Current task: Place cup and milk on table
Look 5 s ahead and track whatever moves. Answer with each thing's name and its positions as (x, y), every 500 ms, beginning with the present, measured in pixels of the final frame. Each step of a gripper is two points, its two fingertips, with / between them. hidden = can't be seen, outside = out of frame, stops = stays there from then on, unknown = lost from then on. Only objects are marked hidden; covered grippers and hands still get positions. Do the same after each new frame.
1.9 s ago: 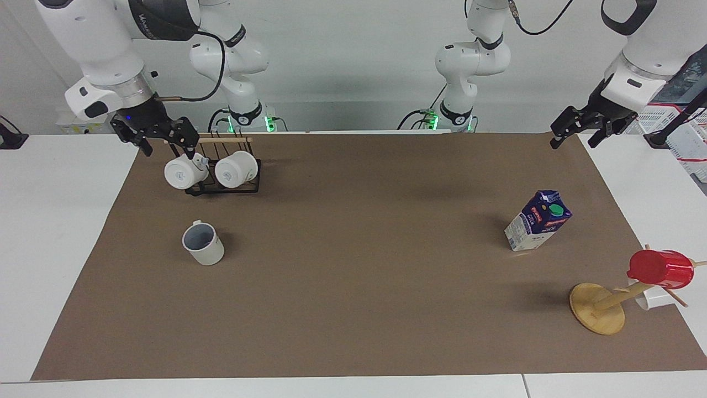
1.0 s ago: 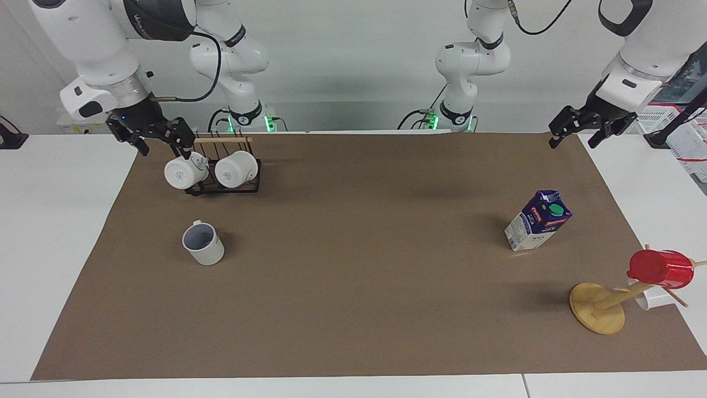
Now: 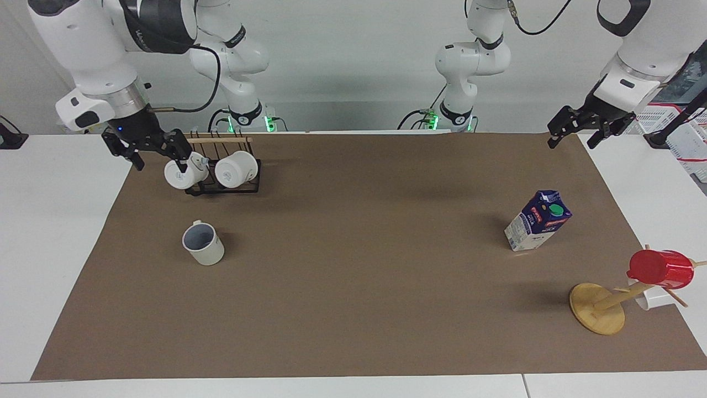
white cup: (203, 243) (203, 243) (203, 243) (203, 243) (208, 242) (245, 234) (309, 227) (345, 226) (348, 229) stops
blue and white milk carton: (537, 221) (537, 221) (537, 221) (537, 221) (537, 221) (537, 221) (537, 221) (537, 221) (537, 221) (535, 220) (514, 217)
robot's left gripper: (554, 145)/(590, 145) (554, 145)/(591, 145) (555, 144)/(592, 143) (563, 145)/(601, 145) (564, 158)/(602, 157) (557, 176)/(592, 174) (549, 188)/(582, 185) (545, 204)/(576, 200) (535, 213)/(565, 208) (541, 215)/(554, 213) (530, 204)/(544, 203)
robot's right gripper: (143, 168)/(183, 170) (145, 230)/(186, 224) (163, 253)/(199, 242) (170, 256)/(204, 243) (187, 256)/(197, 252) (215, 242)/(217, 242) (301, 228)/(302, 228) (337, 228)/(339, 228) (335, 234)/(336, 234) (329, 236)/(342, 233) (267, 212)/(304, 211)

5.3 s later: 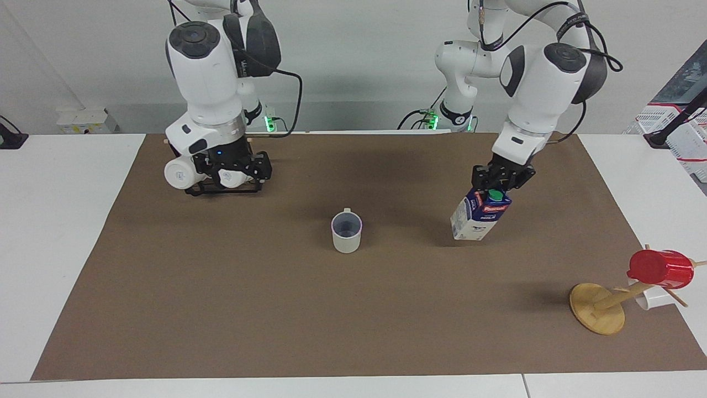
blue and white milk carton: (479, 212) (431, 209) (402, 223) (393, 221) stops
robot's left gripper: (483, 200)/(498, 199) (432, 196)/(446, 194) (396, 214)/(410, 212) (388, 212)/(404, 210) (387, 212)/(420, 207) (434, 173)/(468, 167) (496, 177)/(531, 171) (542, 155)/(579, 152) (565, 140)/(602, 138) stops
robot's right gripper: (221, 184)/(260, 188) (177, 155)/(213, 163) (147, 137)/(183, 144) (136, 136)/(176, 140) (141, 136)/(183, 138) (137, 141)/(181, 140) stops

